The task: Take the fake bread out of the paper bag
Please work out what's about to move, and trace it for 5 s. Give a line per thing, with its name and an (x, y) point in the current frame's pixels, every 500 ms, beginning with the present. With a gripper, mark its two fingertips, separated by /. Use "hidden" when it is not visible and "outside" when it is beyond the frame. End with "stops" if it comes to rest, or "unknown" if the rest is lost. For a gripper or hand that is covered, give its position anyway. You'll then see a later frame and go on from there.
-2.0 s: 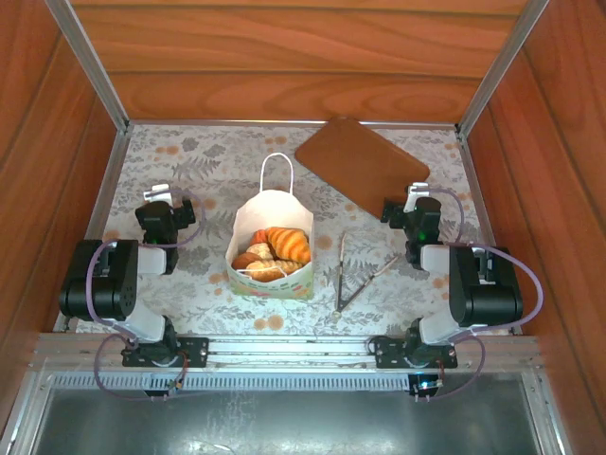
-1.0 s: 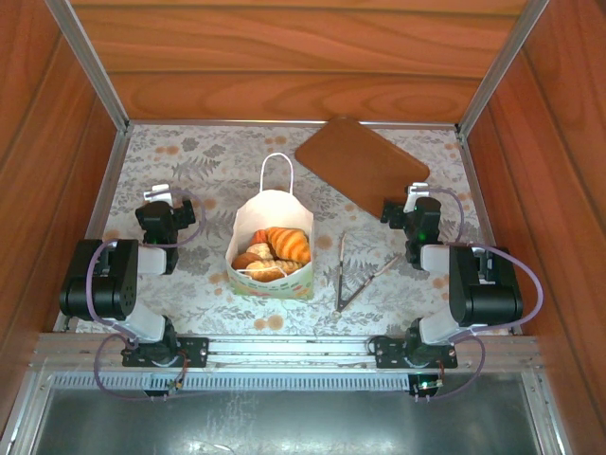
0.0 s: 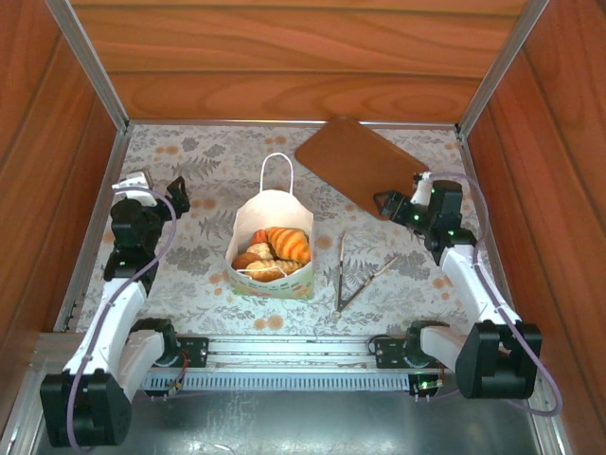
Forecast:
metal tongs: (355, 274) (355, 274) (355, 274) (355, 274) (355, 274) (369, 271) (388, 264) (413, 249) (428, 248) (431, 250) (432, 251)
robot's left gripper: (151, 184)/(181, 178) (163, 185)/(192, 181) (166, 188)/(195, 185) (167, 187)/(196, 184) (167, 188)/(195, 185) (166, 188)/(195, 185) (166, 188)/(195, 185) (164, 188)/(195, 187) (167, 177)/(198, 180) (192, 158)/(215, 164) (244, 141)/(261, 146)
robot's right gripper: (374, 196)/(392, 205) (332, 258)/(342, 264) (327, 281)/(338, 286) (347, 285)/(361, 288) (358, 280)/(376, 285) (359, 288)/(366, 291) (395, 274)/(398, 276) (420, 261)/(424, 263) (436, 257)/(439, 259) (435, 253)/(445, 259) (422, 221)/(437, 234)

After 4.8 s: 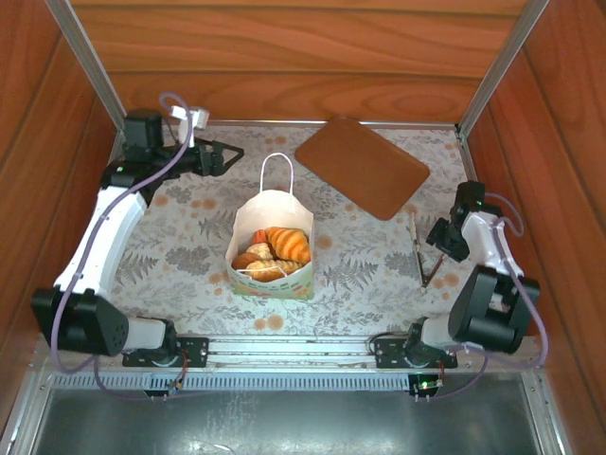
printed paper bag: (271, 246) (271, 246) (271, 243) (266, 235) (255, 226) (250, 225) (250, 225) (244, 223) (234, 220) stops
orange striped fake croissant: (289, 244) (289, 244) (289, 242) (280, 231) (261, 214) (254, 213) (254, 213) (247, 211) (236, 208) (232, 208) (231, 206)
ridged oblong fake bread: (273, 270) (273, 270) (274, 267) (273, 255) (271, 238) (270, 234) (270, 234) (265, 232) (255, 227) (252, 225) (252, 221)
robot's left gripper: (222, 146)/(242, 152) (267, 148)/(278, 154) (280, 164)/(281, 165) (255, 150)/(255, 150) (205, 158)/(205, 158) (195, 156)/(208, 156) (203, 150)/(206, 150) (198, 150)/(198, 150) (195, 158)/(195, 158) (192, 158)/(192, 157) (190, 157)/(190, 157)
robot's right gripper: (434, 244)/(450, 254) (368, 217)/(382, 226) (313, 211)/(329, 213) (293, 193)/(313, 195) (295, 186)/(317, 190) (301, 191)/(323, 196) (299, 199)/(321, 204) (294, 207)/(315, 213) (260, 223)/(280, 231) (242, 197)/(258, 205) (257, 181)/(257, 182)

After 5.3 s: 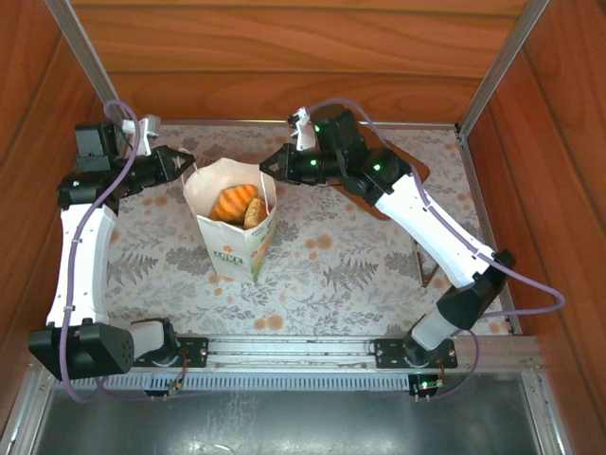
printed paper bag: (232, 217) (234, 215) (239, 215) (234, 214) (209, 209) (202, 209) stops
brown tray: (362, 168) (362, 168) (362, 168) (362, 168) (362, 168) (362, 168) (362, 169) (365, 181) (348, 208) (332, 217) (325, 215)
orange striped fake croissant: (233, 203) (234, 201) (236, 201) (229, 199) (205, 195) (197, 194) (196, 195) stops
ridged oblong fake bread: (255, 216) (258, 212) (262, 212) (257, 211) (233, 205) (225, 203) stops
robot's left gripper: (191, 158)/(193, 157) (194, 156)/(198, 154) (196, 154)/(197, 153) (181, 149)/(181, 149) (154, 147)/(154, 147) (148, 149)/(148, 149) (150, 152)/(150, 152) stops
robot's right gripper: (262, 168)/(262, 168) (269, 160)/(270, 160) (270, 162)/(272, 163) (304, 151)/(322, 153) (337, 176)/(356, 178) (329, 184)/(342, 181) (331, 189)/(341, 185) (337, 200)/(339, 198) (332, 245)/(333, 243) (325, 268)/(325, 266) (321, 250)/(321, 249)

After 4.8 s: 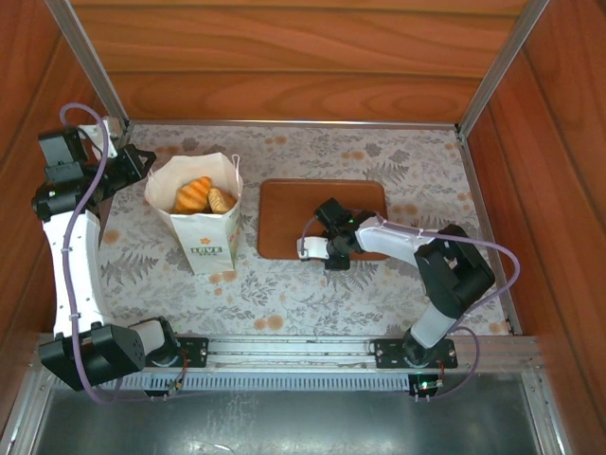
printed paper bag: (198, 210) (198, 210) (198, 210) (198, 210) (198, 210) (200, 210) (202, 210) (203, 209) (206, 209) (190, 197) (188, 185)
brown tray: (323, 219) (328, 209) (330, 207) stops
orange striped fake croissant: (192, 196) (192, 196) (192, 196) (192, 196) (192, 196) (194, 196) (196, 195) (196, 195) (198, 195) (181, 182) (178, 170)
ridged oblong fake bread: (221, 203) (221, 203) (221, 203) (221, 203) (221, 203) (222, 203) (224, 203) (224, 203) (227, 202) (208, 196) (202, 184)
robot's left gripper: (153, 155)/(153, 155) (154, 154)/(154, 154) (154, 154)/(154, 154) (155, 154)/(155, 154) (155, 154)/(155, 154) (154, 153)/(157, 152) (156, 151)/(159, 150) (156, 151)/(159, 149) (154, 150)/(157, 148) (144, 125)/(144, 125) (146, 112)/(146, 112)
robot's right gripper: (324, 261)/(324, 260) (329, 245)/(329, 244) (331, 246)/(331, 245) (331, 246)/(331, 245) (331, 249)/(331, 240) (312, 197)/(320, 187) (268, 157)/(280, 162) (240, 149)/(255, 155) (240, 162)/(246, 164) (243, 162)/(244, 162) (241, 170)/(242, 170)

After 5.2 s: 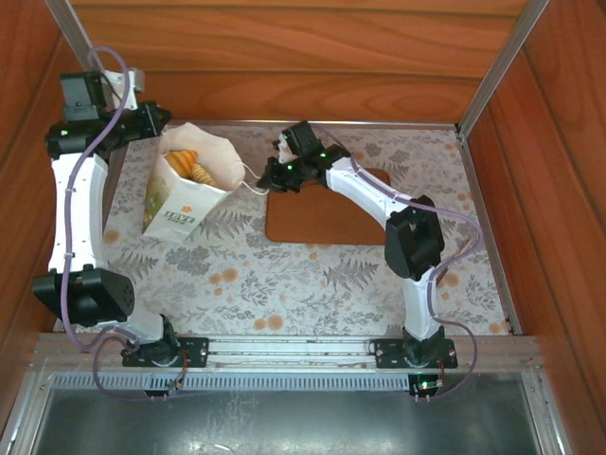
printed paper bag: (189, 181) (212, 191) (206, 193) stops
metal tongs: (435, 259) (435, 259) (435, 259) (435, 259) (435, 259) (435, 259) (435, 259) (435, 259) (435, 259) (435, 259) (435, 246)
robot's left gripper: (169, 114)/(169, 114) (205, 128)/(205, 128) (197, 145)/(197, 145) (202, 151)/(202, 151) (210, 151)/(210, 151) (229, 153)/(229, 153) stops
robot's right gripper: (258, 184)/(259, 184) (283, 186)/(284, 186) (277, 193)/(278, 193) (272, 199)/(273, 199) (274, 207)/(283, 213) (314, 194)/(331, 201) (412, 232)/(429, 250) (415, 260)/(432, 282) (411, 252)/(427, 269) (407, 242)/(420, 251) (411, 260)/(421, 266)

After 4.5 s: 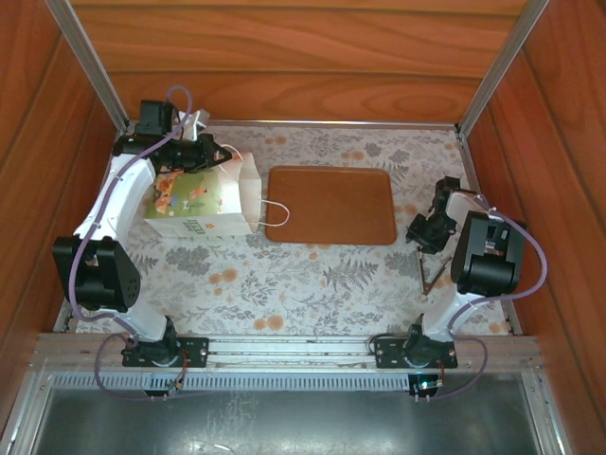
metal tongs: (435, 259) (435, 246) (435, 234) (424, 220) (425, 221) (425, 222) (425, 222) (425, 222) (426, 222) stops
robot's right gripper: (407, 242)/(420, 250) (411, 260)/(421, 266) (419, 238)/(423, 239) (404, 222)/(414, 222) (414, 220)/(445, 235) (405, 228)/(432, 245) (405, 228)/(433, 241) (406, 226)/(434, 237) (410, 227)/(430, 235) (411, 226)/(429, 233) (412, 222)/(430, 229)

